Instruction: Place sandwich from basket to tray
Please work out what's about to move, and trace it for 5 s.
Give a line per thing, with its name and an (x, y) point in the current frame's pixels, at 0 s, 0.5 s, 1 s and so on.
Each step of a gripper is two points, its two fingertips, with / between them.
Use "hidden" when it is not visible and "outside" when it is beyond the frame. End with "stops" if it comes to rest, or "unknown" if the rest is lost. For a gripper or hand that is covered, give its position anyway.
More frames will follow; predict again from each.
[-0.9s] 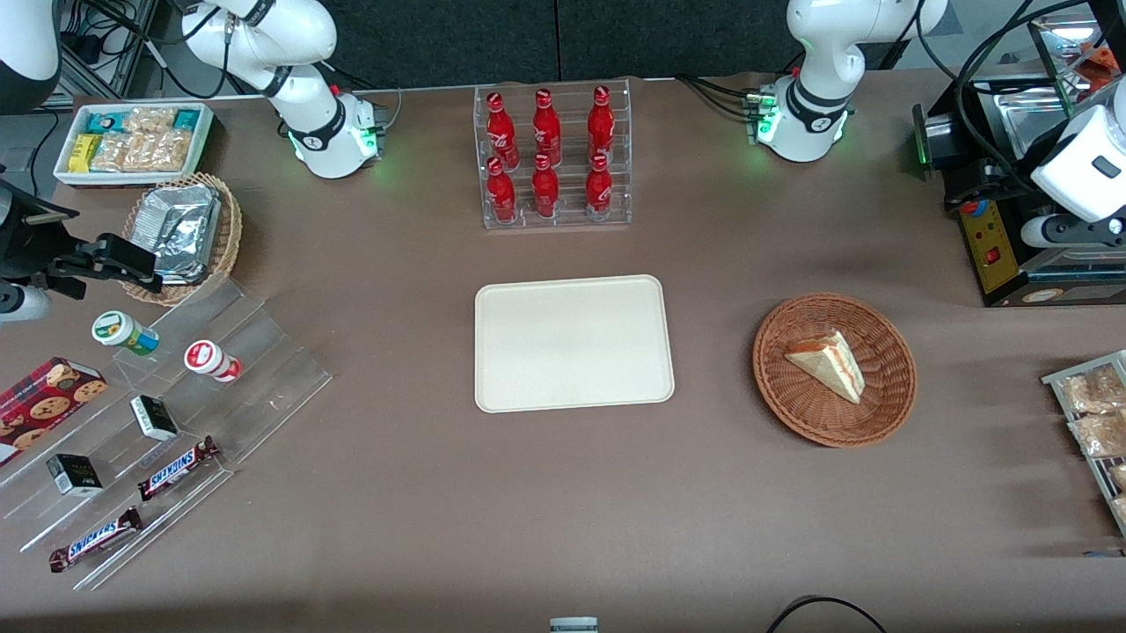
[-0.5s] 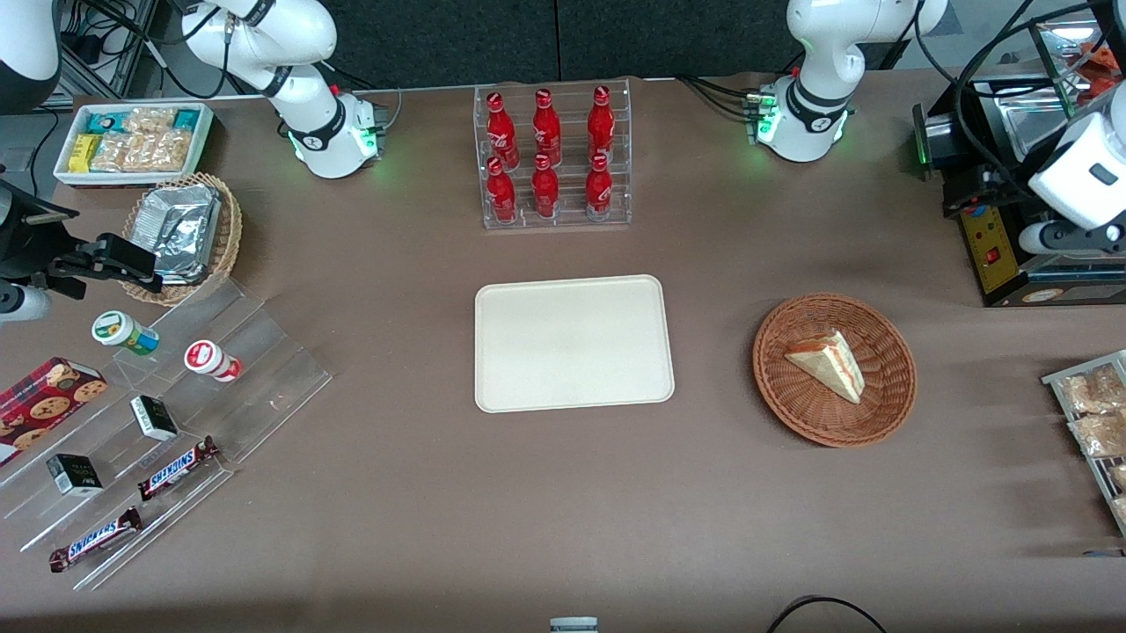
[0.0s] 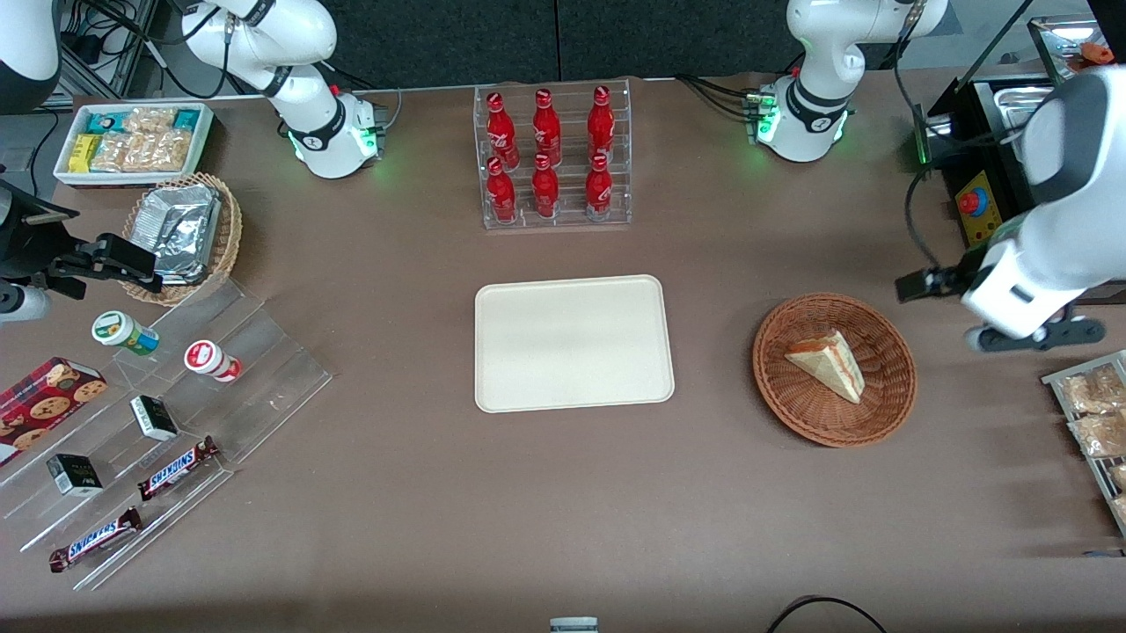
triangular sandwich: (829, 364) (829, 364) (829, 364) (829, 364) (829, 364) (768, 360) (708, 356) (647, 352) (617, 347) (587, 343) (574, 341)
right gripper: (982, 345)/(1019, 345) (929, 350)/(962, 347) (877, 356)/(905, 350) (832, 361)/(856, 352) (830, 366)/(850, 353) (765, 364)/(787, 354) (700, 362)/(724, 355) (635, 360)/(662, 355) (605, 356)/(632, 352) (574, 352)/(602, 348) (579, 351)/(612, 345)

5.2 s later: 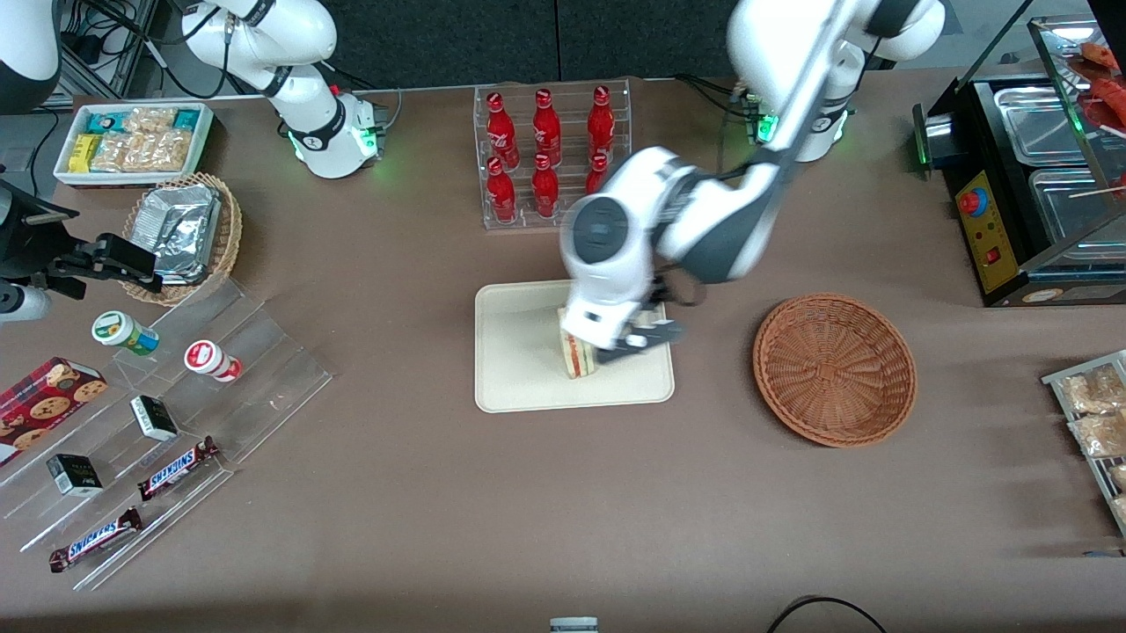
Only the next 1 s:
right gripper: (593, 352)/(628, 345) (809, 355)/(846, 350) (992, 309)/(1029, 308)

